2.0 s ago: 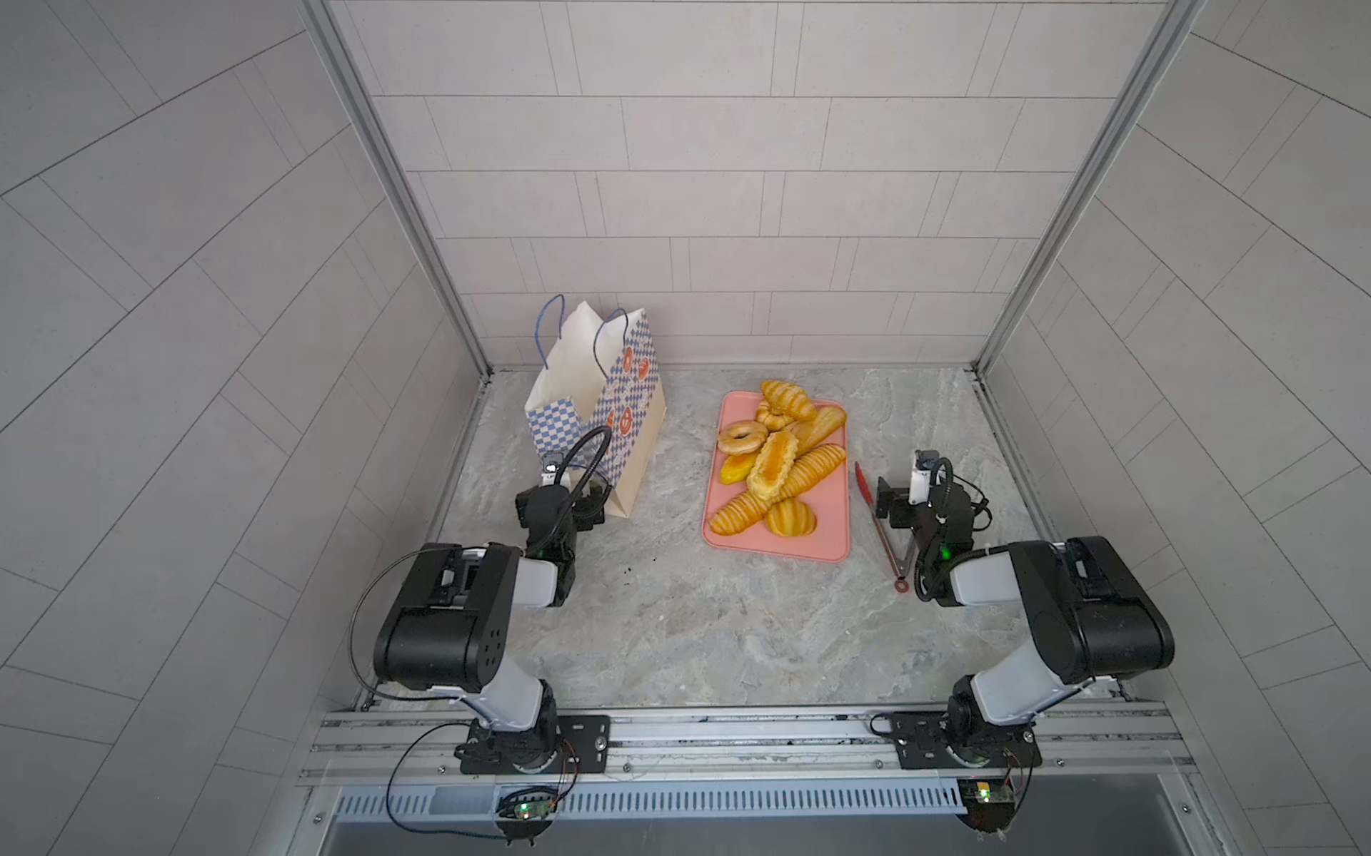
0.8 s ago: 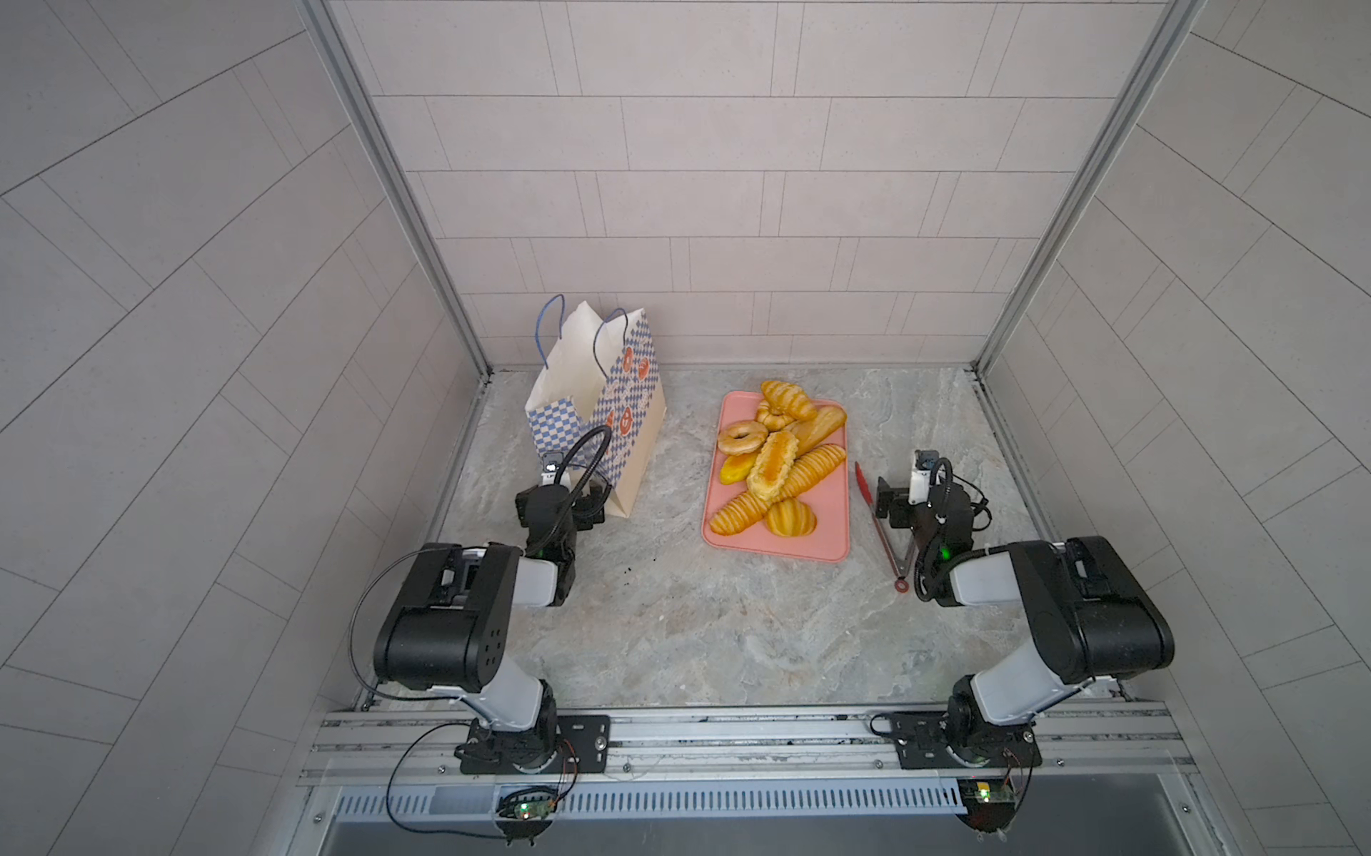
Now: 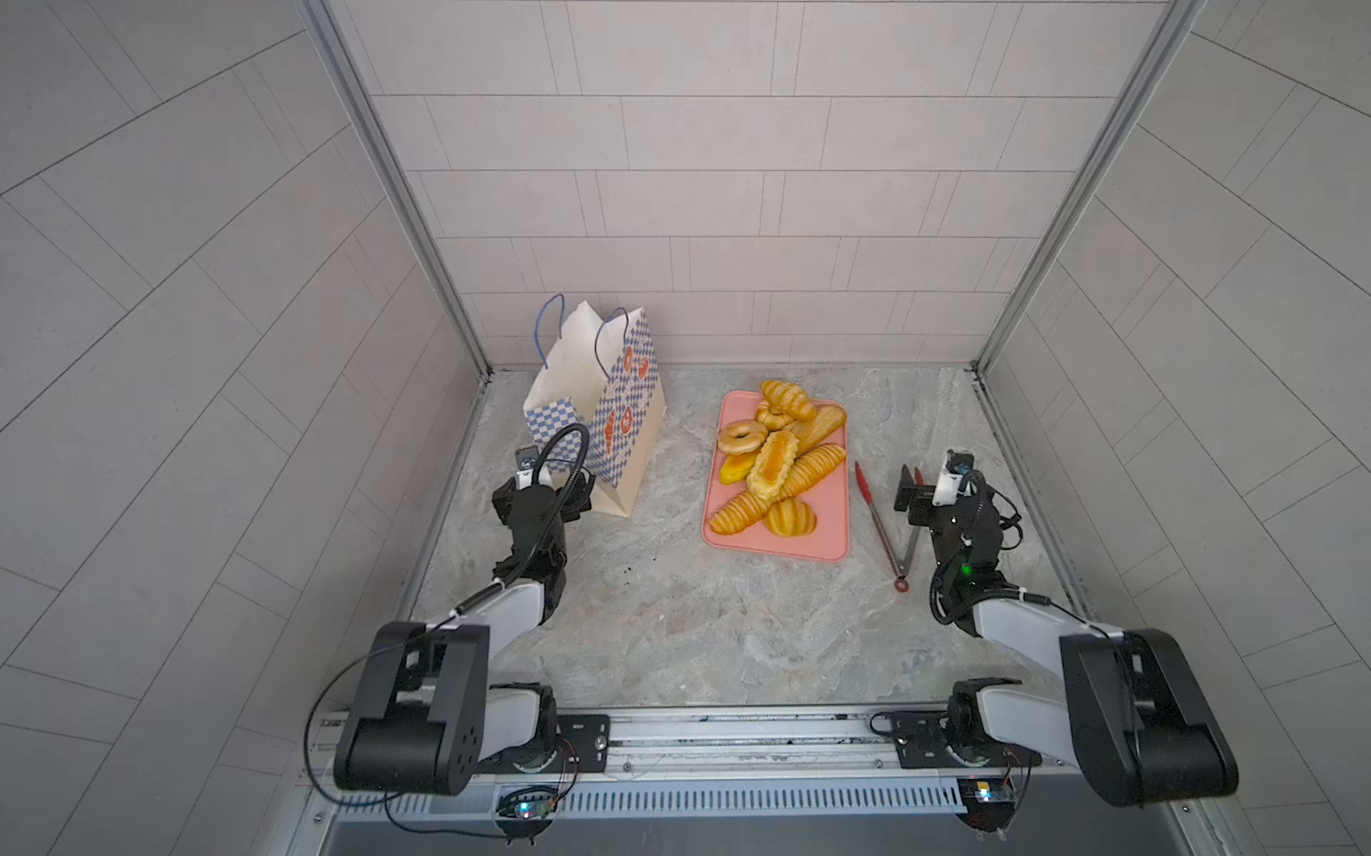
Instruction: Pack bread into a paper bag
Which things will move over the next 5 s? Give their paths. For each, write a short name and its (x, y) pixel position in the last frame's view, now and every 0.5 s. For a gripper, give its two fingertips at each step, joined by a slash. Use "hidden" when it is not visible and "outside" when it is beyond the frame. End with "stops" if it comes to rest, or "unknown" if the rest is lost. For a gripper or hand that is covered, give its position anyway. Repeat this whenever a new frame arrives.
blue checkered paper bag: (598, 413) (598, 413) (598, 413) (598, 413) (598, 413) (598, 413) (598, 416) (592, 438) (604, 487) (608, 502) (608, 503)
left gripper: (527, 475)/(570, 479) (493, 469)/(540, 473) (506, 430)/(551, 441) (546, 385)/(570, 402) (551, 376)/(567, 396) (554, 365)/(565, 383) (557, 377)/(561, 383) (549, 413)/(553, 420) (550, 468)/(555, 475) (557, 481)/(567, 498) (564, 479)/(575, 502)
right gripper: (898, 494)/(934, 488) (932, 492)/(955, 464) (921, 449)/(943, 422) (880, 426)/(902, 396) (883, 459)/(906, 431) (875, 489)/(901, 461) (861, 492)/(891, 466) (862, 492)/(891, 467) (865, 503)/(893, 477) (872, 508)/(902, 484) (876, 524)/(909, 507)

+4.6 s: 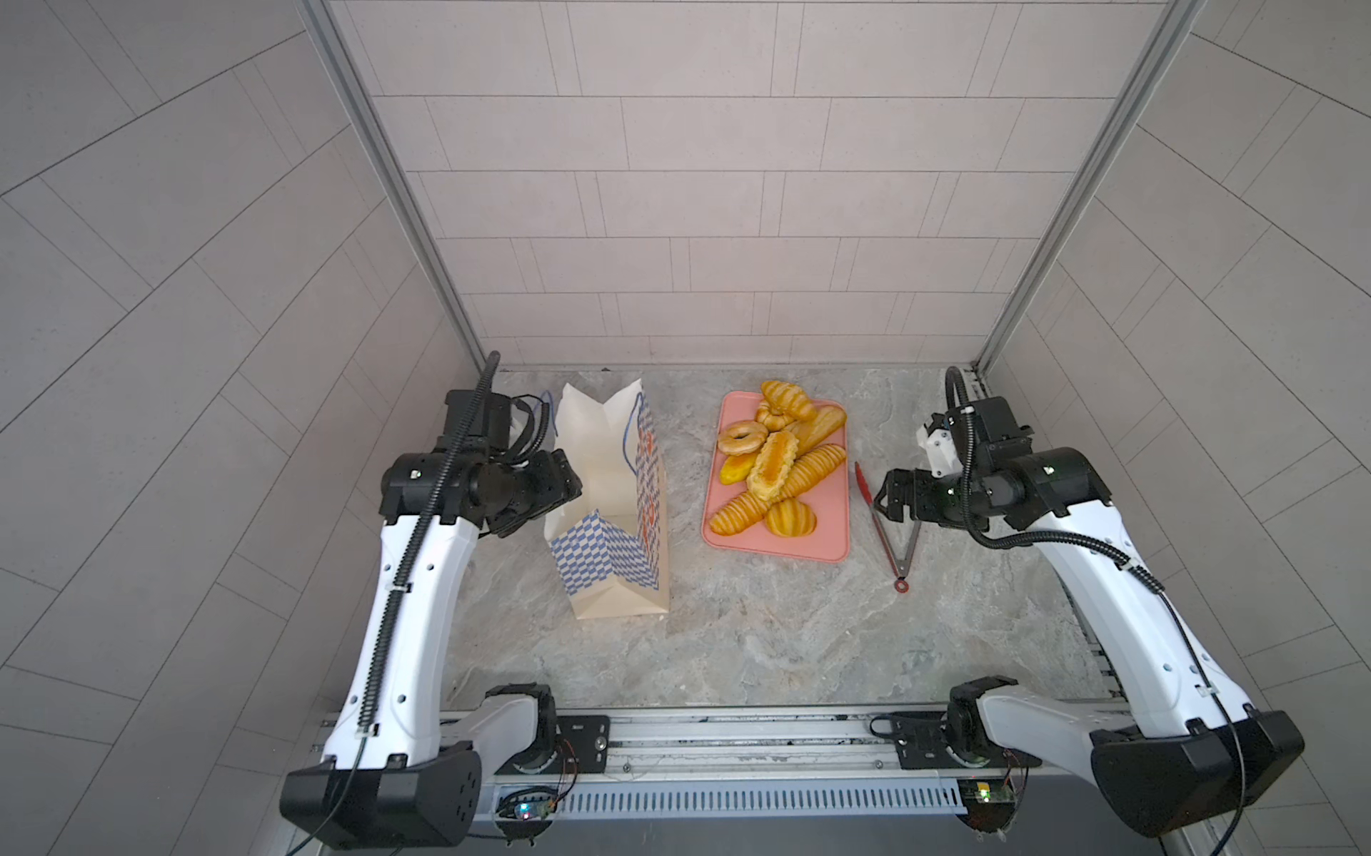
red tongs: (893, 522) (893, 522) (893, 522) (893, 522) (893, 522) (891, 522) (892, 522) (898, 520) (910, 511) (919, 499) (923, 490)
left gripper: (559, 481)/(570, 501) (565, 479)/(577, 503) (571, 476)/(583, 505) (575, 475)/(588, 505) (579, 475)/(592, 505) (581, 475)/(594, 505) (585, 471)/(598, 501) (586, 467)/(598, 496) (588, 458)/(601, 488) (583, 444)/(596, 474) (574, 425)/(587, 455)
right gripper: (874, 509)/(904, 486) (877, 528)/(910, 512) (880, 546)/(916, 538) (877, 544)/(917, 538) (874, 537)/(916, 532) (874, 535)/(912, 531) (878, 535)/(909, 531) (886, 532)/(910, 527) (902, 522)/(920, 515) (910, 512)/(928, 501) (914, 506)/(931, 492)

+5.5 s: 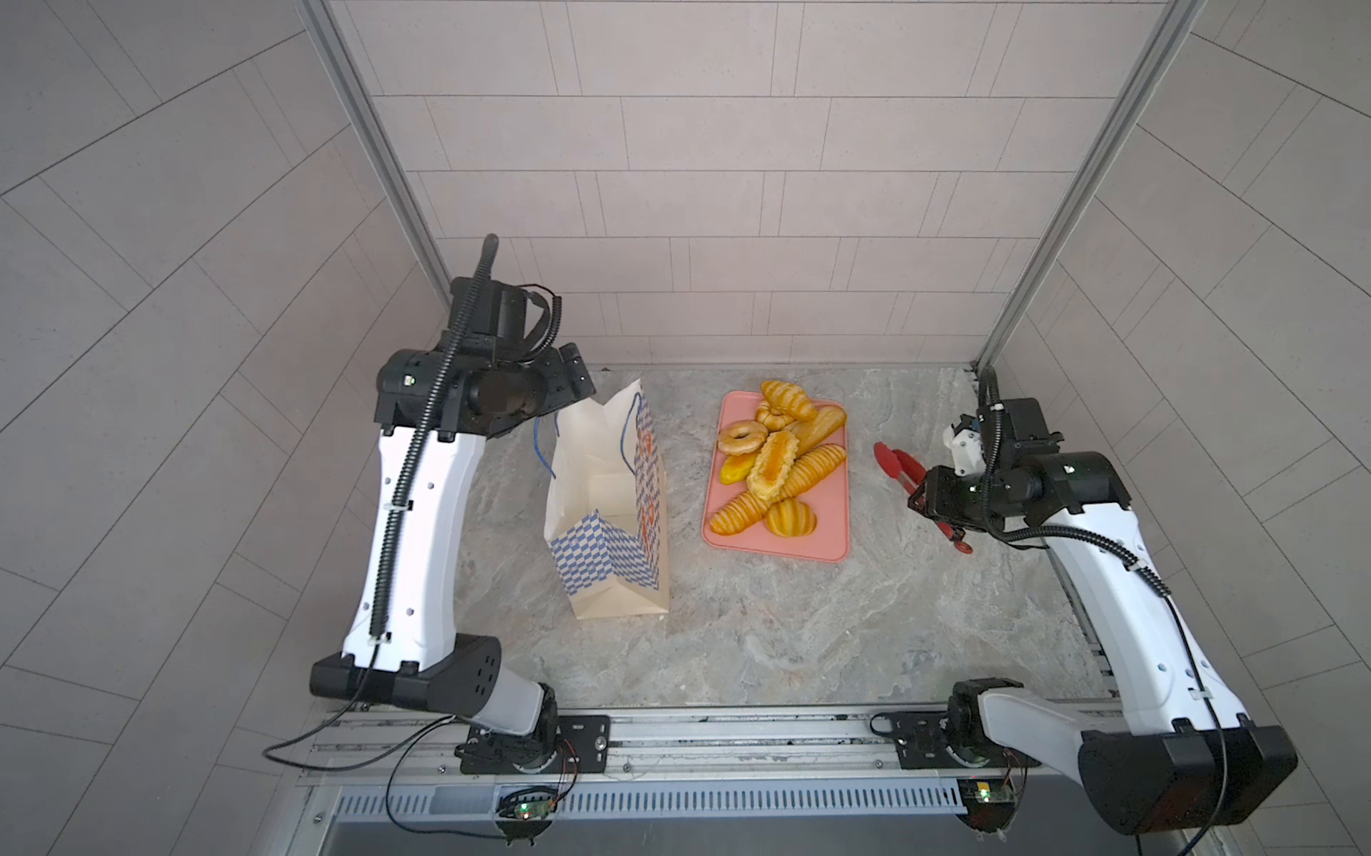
blue checkered paper bag: (608, 503) (608, 503) (598, 509) (583, 531) (581, 531) (580, 531) (580, 531) (584, 531) (604, 520) (622, 508) (629, 498)
red tongs: (921, 488) (913, 484) (910, 484) (893, 488) (875, 483) (860, 478) (855, 476) (855, 475) (855, 477) (845, 474) (840, 479)
left gripper: (572, 377)/(585, 402) (557, 374)/(566, 394) (533, 434)/(540, 445) (538, 456)/(546, 469) (509, 442)/(519, 463) (543, 452)/(554, 479) (541, 480)/(551, 506) (538, 508)/(545, 523) (560, 495)/(565, 503) (581, 473)/(585, 479) (584, 464)/(588, 471)
right gripper: (913, 505)/(930, 490) (906, 501)/(923, 486) (904, 499)/(921, 484) (885, 501)/(902, 488) (869, 495)/(886, 481) (853, 491)/(869, 476) (849, 487)/(864, 472) (848, 486)/(863, 471) (848, 487)/(863, 473) (838, 485)/(855, 470) (834, 491)/(852, 475)

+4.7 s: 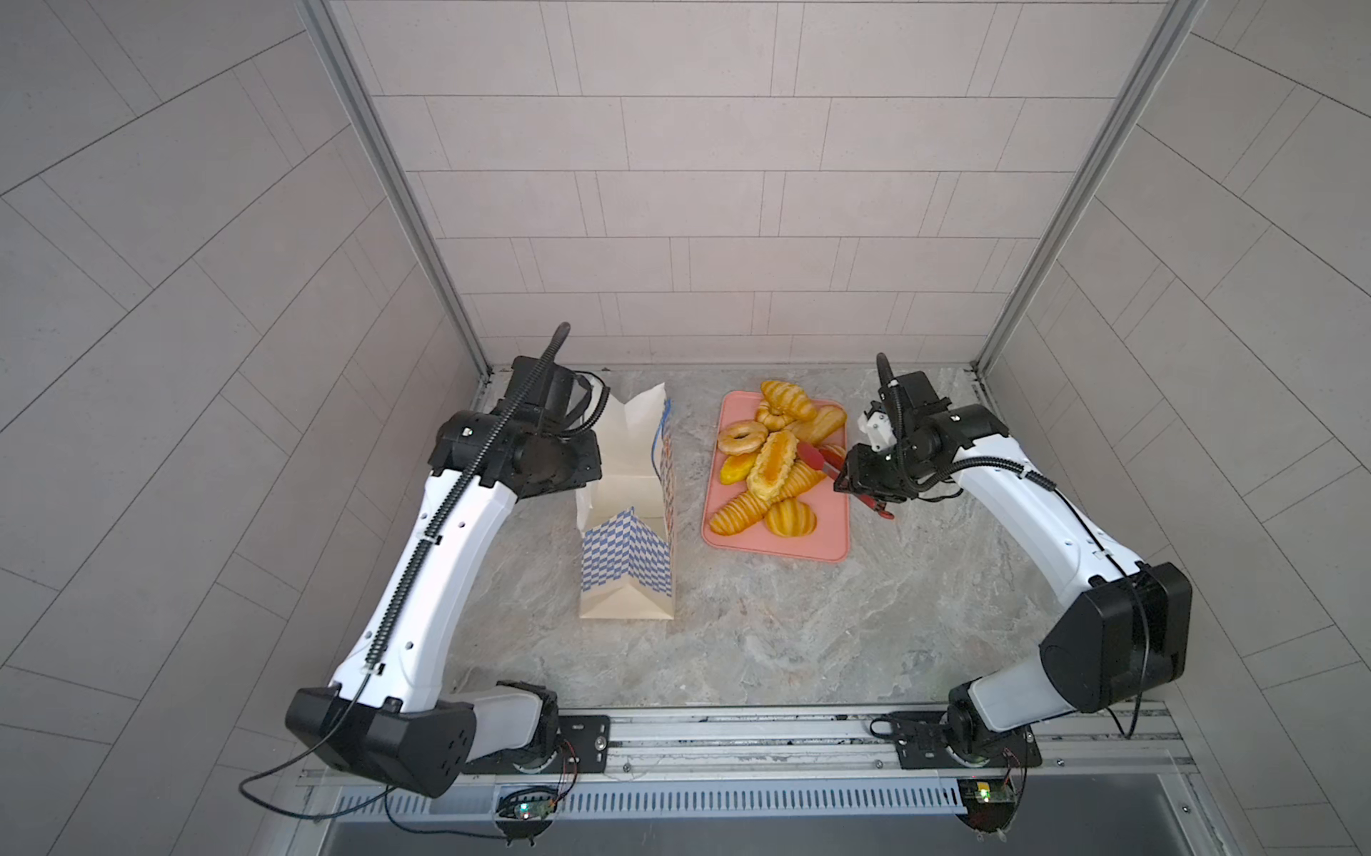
red tongs: (842, 475) (838, 482) (838, 484) (834, 484) (823, 479) (812, 477) (803, 473) (823, 473) (838, 459) (835, 416) (795, 371)
oblong golden filled bread: (771, 464) (771, 464) (771, 464) (771, 464) (771, 464) (769, 464) (769, 462) (788, 460) (801, 441) (794, 385) (745, 325)
right gripper: (835, 486)/(853, 471) (834, 495)/(851, 478) (833, 496)/(850, 479) (830, 496)/(847, 479) (819, 491)/(836, 474) (805, 488)/(823, 473) (799, 481)/(814, 469) (816, 481)/(831, 469) (829, 469)/(845, 456) (827, 430)/(842, 418) (792, 393)/(808, 383)

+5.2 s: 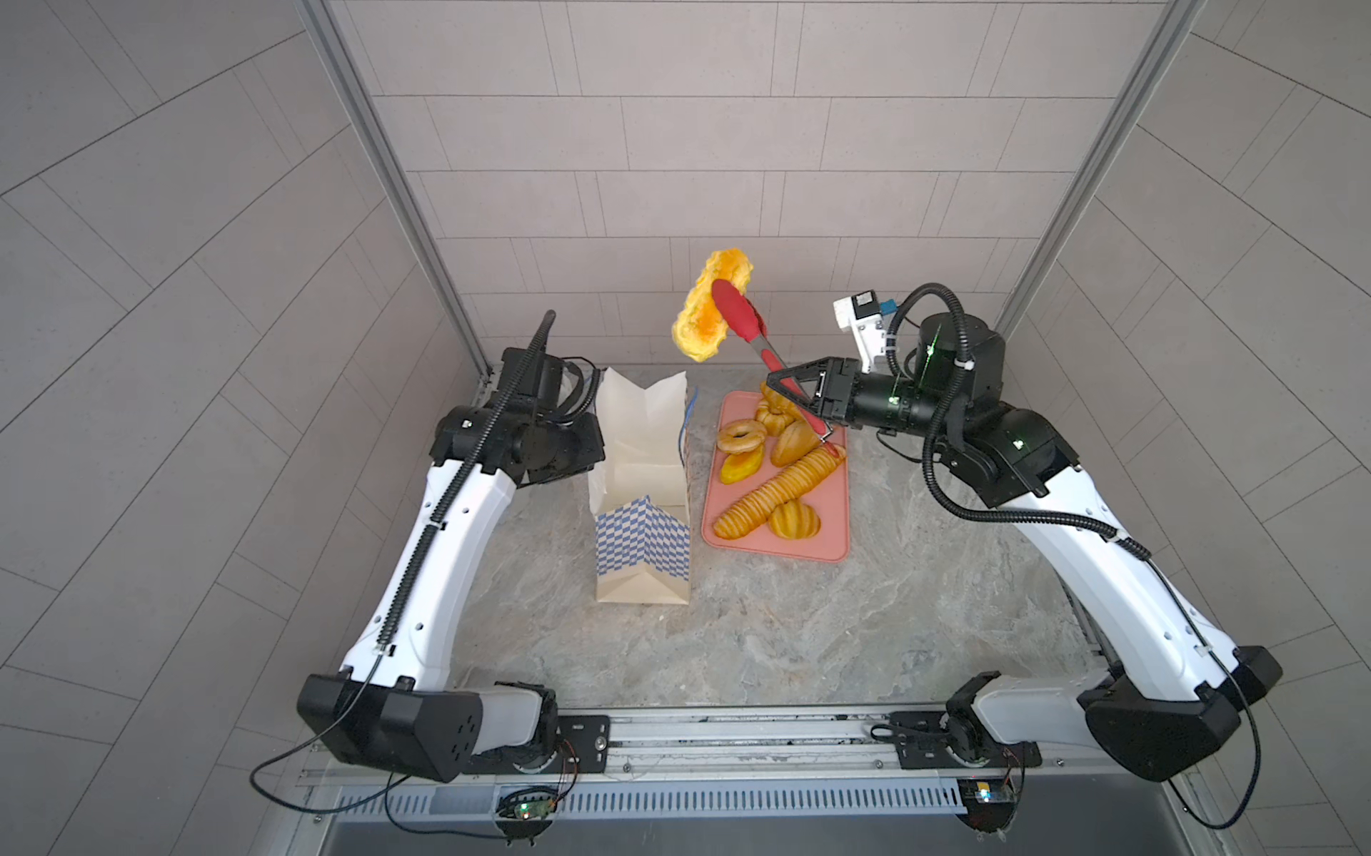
red tongs: (767, 355) (730, 389) (738, 444) (726, 448) (722, 444) (749, 420) (780, 394) (878, 430) (875, 496) (860, 529) (848, 530)
oblong golden filled bread: (711, 304) (675, 351) (682, 413) (670, 427) (642, 500) (645, 502) stops
right gripper: (767, 381)/(784, 372) (735, 417)/(750, 407) (740, 466)/(755, 454) (732, 471)/(749, 455) (728, 471)/(748, 452) (753, 447)/(772, 431) (782, 419)/(801, 407) (870, 447)/(889, 434) (864, 508)/(883, 493) (852, 539)/(871, 524) (839, 541)/(858, 526)

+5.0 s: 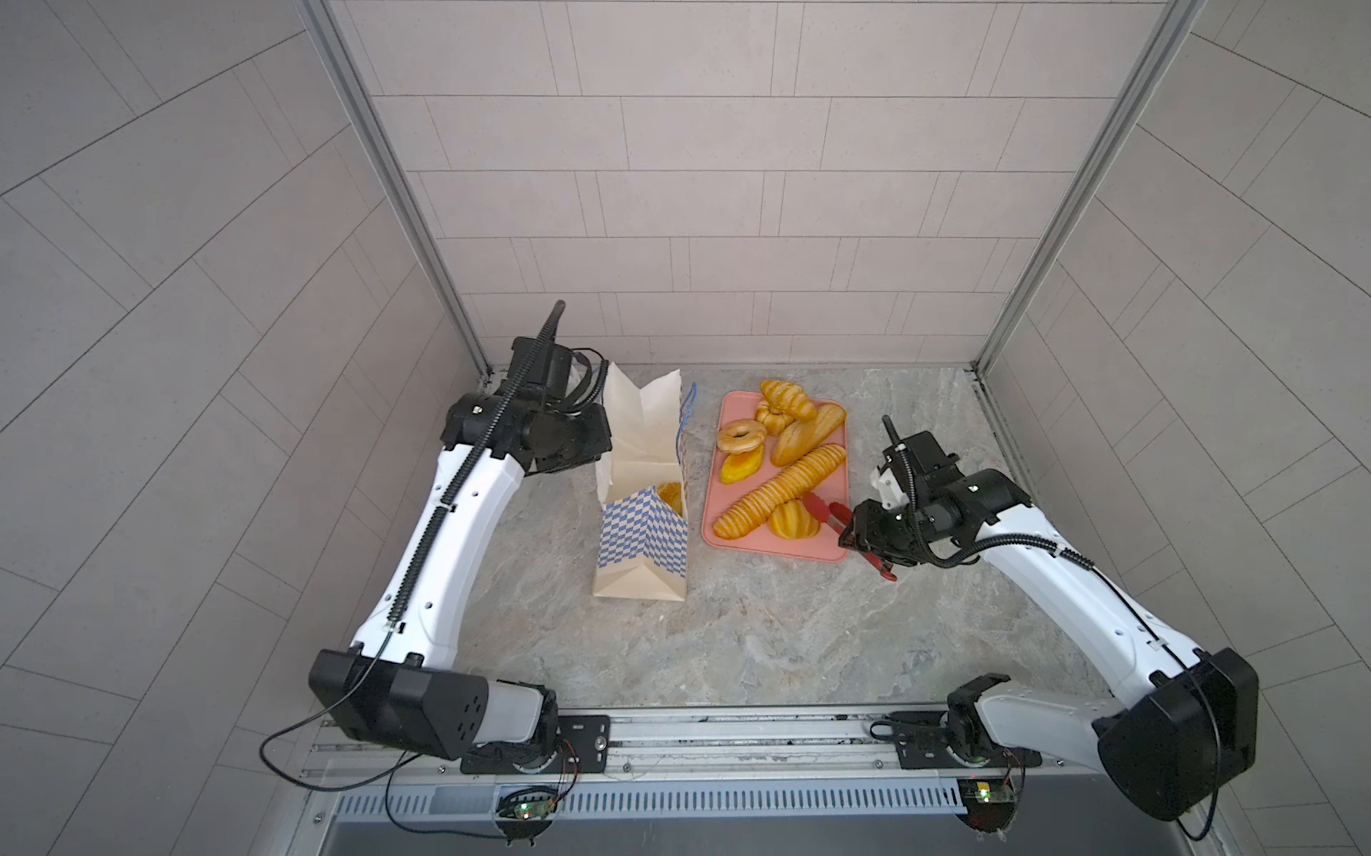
red tongs: (848, 531) (838, 526) (826, 526) (826, 527) (827, 529) (842, 520) (846, 501) (846, 475) (848, 441) (850, 424) (848, 398)
small round striped bun: (795, 520) (795, 520) (795, 520) (796, 520) (797, 520) (810, 509) (808, 484) (805, 449) (805, 415) (805, 394) (803, 368)
right gripper: (840, 541)/(859, 526) (827, 539)/(848, 522) (816, 537)/(837, 520) (815, 539)/(835, 522) (816, 541)/(835, 524) (829, 533)/(850, 516) (835, 514)/(855, 496) (835, 488)/(855, 471) (838, 456)/(857, 439) (842, 441)/(861, 424) (840, 417)/(861, 402)

